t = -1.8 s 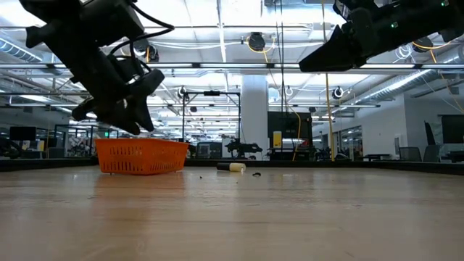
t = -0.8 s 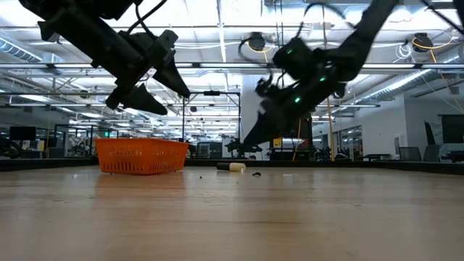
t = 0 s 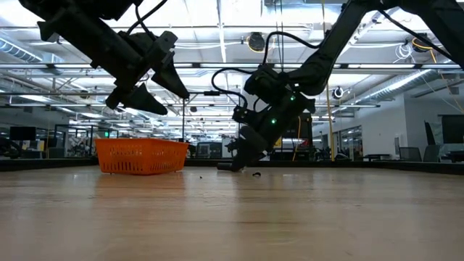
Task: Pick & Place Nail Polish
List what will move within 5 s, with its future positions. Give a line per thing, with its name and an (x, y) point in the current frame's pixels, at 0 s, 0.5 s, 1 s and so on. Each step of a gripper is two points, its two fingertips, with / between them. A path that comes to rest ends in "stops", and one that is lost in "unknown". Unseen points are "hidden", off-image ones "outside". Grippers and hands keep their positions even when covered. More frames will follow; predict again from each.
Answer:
cream nail polish bottle with black cap: (231, 167) (228, 142) (211, 87) (206, 72) (207, 76) (209, 79) (167, 75) (141, 99) hidden hidden hidden
robot's left gripper: (170, 113)/(189, 98) (171, 114)/(191, 97) (181, 105)/(200, 82) (197, 86)/(212, 57) (230, 97)/(243, 70) (236, 88)/(238, 81) (192, 81)/(195, 78) (159, 105)/(163, 103) (158, 125)/(168, 123) (149, 100)/(159, 98) (97, 100)/(104, 95)
robot's right gripper: (240, 175)/(243, 173) (239, 161)/(240, 159) (218, 92)/(218, 88) (213, 82)/(213, 78) (213, 83)/(214, 79) (220, 93)/(220, 88) (254, 88)/(255, 85) (284, 55)/(286, 61) (289, 54)/(290, 60) (297, 79)/(301, 80) (334, 69)/(329, 78)

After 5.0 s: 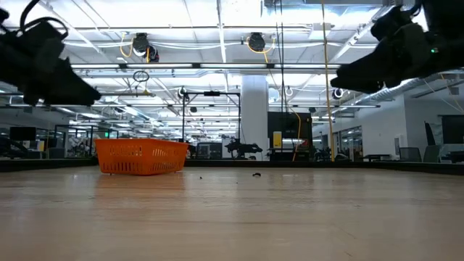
robot's left gripper: (97, 100)/(104, 95) (92, 108)/(94, 102) (90, 88)/(84, 78) (86, 67)/(71, 54) (81, 67)/(62, 53) (83, 70)/(64, 58) stops
robot's right gripper: (334, 69)/(329, 78) (352, 61)/(345, 72) (370, 44)/(353, 59) (392, 17)/(365, 39) (384, 39)/(364, 54) (373, 64)/(359, 76) stops

